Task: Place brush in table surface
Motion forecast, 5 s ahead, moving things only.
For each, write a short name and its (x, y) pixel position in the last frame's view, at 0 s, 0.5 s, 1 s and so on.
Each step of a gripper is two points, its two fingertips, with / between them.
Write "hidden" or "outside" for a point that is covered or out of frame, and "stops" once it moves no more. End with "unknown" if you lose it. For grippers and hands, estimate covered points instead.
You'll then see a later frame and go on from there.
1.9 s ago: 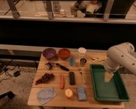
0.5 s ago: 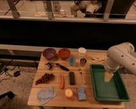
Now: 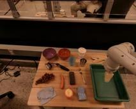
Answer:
robot's right gripper: (106, 80)/(102, 64) (106, 80)/(101, 65) (97, 81)/(91, 65) (87, 81)/(80, 65) (79, 78)/(72, 63) (70, 77)/(64, 62) (69, 76)/(63, 62) (68, 76)/(64, 62) (64, 75)/(60, 61) (61, 70)/(55, 58) (58, 70)/(53, 58)

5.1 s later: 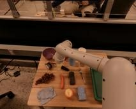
black-handled dish brush: (57, 66) (57, 66) (57, 66) (57, 66) (57, 66) (57, 66) (57, 66) (58, 66) (59, 67) (59, 64) (58, 62)
robot's right gripper: (58, 70)/(53, 58) (57, 70)/(52, 59) (57, 70)/(53, 59) (58, 70)/(54, 59) (58, 70)/(55, 60) (58, 70)/(54, 60) (58, 69)/(55, 62) (56, 67)/(55, 64) (57, 66)/(56, 63) (57, 64)/(56, 61) (56, 61)/(56, 58)

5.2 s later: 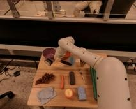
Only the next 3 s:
black-handled dish brush: (58, 62) (57, 63) (58, 65) (58, 66) stops
robot's right gripper: (55, 60)/(55, 58) (55, 62)/(54, 59) (55, 64)/(55, 61) (56, 65)/(55, 62) (56, 66)/(55, 61) (57, 69)/(55, 58) (57, 69)/(55, 58)

